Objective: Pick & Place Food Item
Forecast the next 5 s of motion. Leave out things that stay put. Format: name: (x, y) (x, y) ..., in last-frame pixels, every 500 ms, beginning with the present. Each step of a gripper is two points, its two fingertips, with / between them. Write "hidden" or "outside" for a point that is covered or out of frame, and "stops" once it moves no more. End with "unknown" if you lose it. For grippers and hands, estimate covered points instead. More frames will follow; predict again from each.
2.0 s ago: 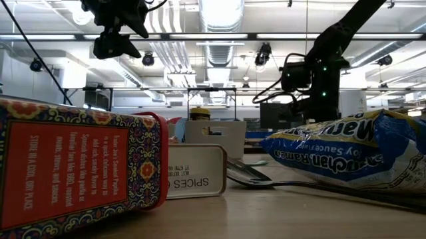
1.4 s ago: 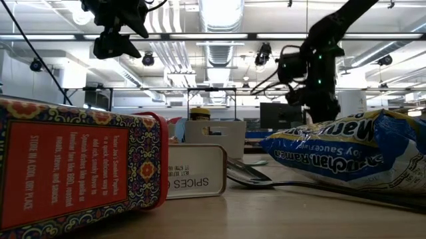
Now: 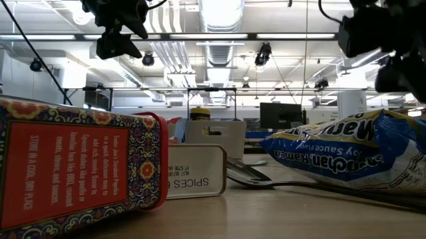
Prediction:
blue Maruchan ramen packet: (354, 151) (354, 151) (354, 151) (354, 151) (354, 151) (354, 151) (354, 151) (344, 152) (333, 152) (318, 152) (300, 152)
pink and green noodle packet: hidden hidden hidden hidden hidden hidden hidden hidden (402, 118) (364, 104) (300, 81)
robot's left gripper: (140, 57)/(145, 38) (140, 57)/(145, 38) (140, 57)/(146, 38) (140, 57)/(146, 38) (141, 56)/(147, 37) (141, 56)/(147, 37) (141, 56)/(147, 37) (141, 56)/(147, 37) (146, 50)/(150, 29) (169, 28)/(171, 5) (183, 23)/outside
robot's right gripper: outside outside outside outside outside/(425, 146) outside outside outside (400, 98)/(400, 98) (339, 80)/(339, 80) (289, 51)/(289, 51)

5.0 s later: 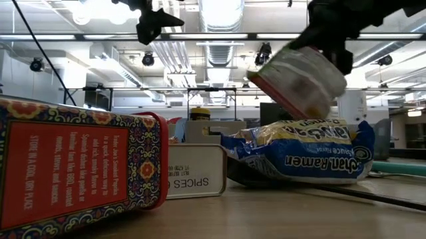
pink and green noodle packet: (300, 81) (277, 63) (268, 33) (265, 31) (263, 27) (262, 20) (260, 14) (261, 12) (262, 10) (252, 15) (225, 31)
robot's left gripper: (183, 23)/outside (210, 21)/outside (222, 21)/(221, 2) (221, 24)/outside (219, 27)/outside (220, 28)/outside (226, 19)/outside (227, 8)/(227, 0) (227, 1)/(227, 0) (222, 1)/(222, 1) (204, 9)/(204, 9)
robot's right gripper: (289, 51)/(289, 51) (270, 30)/(270, 30) (264, 3)/(264, 3) (254, 1)/(254, 1) outside outside outside outside outside outside outside

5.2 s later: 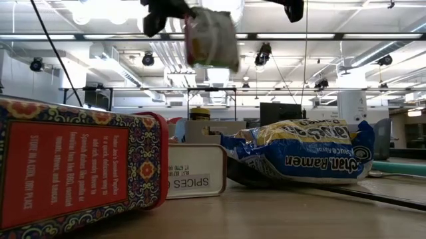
pink and green noodle packet: (212, 39) (161, 71) (141, 99) (133, 122) (142, 131) hidden hidden hidden hidden hidden hidden
robot's left gripper: (192, 19)/(192, 19) (150, 52)/(150, 52) (139, 82)/(139, 82) (133, 104)/(133, 104) (143, 115)/(143, 115) (149, 111)/(153, 111) (147, 107)/(162, 102) (157, 65)/(168, 54) (156, 53)/(164, 40) (158, 45)/(163, 30) (155, 47)/(160, 32)
robot's right gripper: outside outside/(250, 0) outside/(250, 0) outside/(252, 4) outside/(255, 11) outside/(256, 13) outside/(256, 13) (280, 32)/(293, 55) (344, 60)/(358, 80) (389, 118)/(401, 126) outside

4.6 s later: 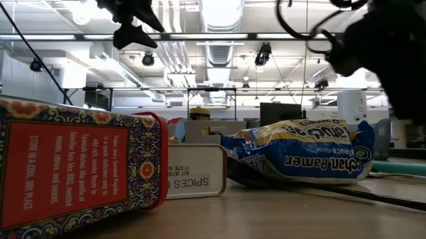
robot's left gripper: (157, 47)/(162, 32) (156, 46)/(161, 31) (164, 37)/(168, 20) (164, 36)/(168, 18) (165, 35)/(169, 17) (185, 6)/outside outside outside outside outside outside
robot's right gripper: (409, 118)/(425, 123) outside outside outside outside (404, 62)/(407, 82) outside outside outside outside outside

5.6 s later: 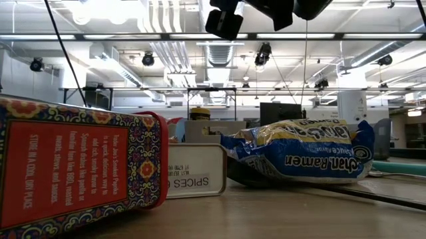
robot's left gripper: outside outside outside outside outside outside outside outside outside outside (193, 17)/(194, 3)
robot's right gripper: outside outside outside outside outside outside outside outside outside outside outside/(244, 17)

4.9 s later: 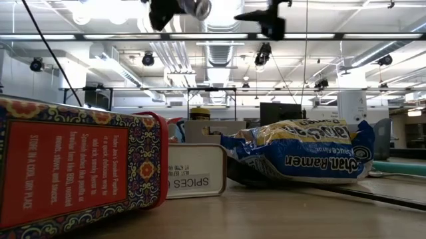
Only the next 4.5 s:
small clear spice jar: (195, 5) (200, 45) (201, 83) (200, 101) hidden hidden hidden hidden hidden hidden
robot's left gripper: (192, 10)/outside (197, 48)/(202, 38) (200, 83)/(204, 78) (196, 109)/(200, 107) (199, 120)/(201, 119) (198, 131)/(200, 132) (197, 137)/(199, 137) (195, 128)/(199, 129) (193, 103)/(199, 99) (194, 70)/(199, 59)
robot's right gripper: outside/(234, 19) outside/(257, 5) outside/(267, 4) outside outside outside outside outside (319, 14)/(333, 43) (355, 103)/(362, 112)

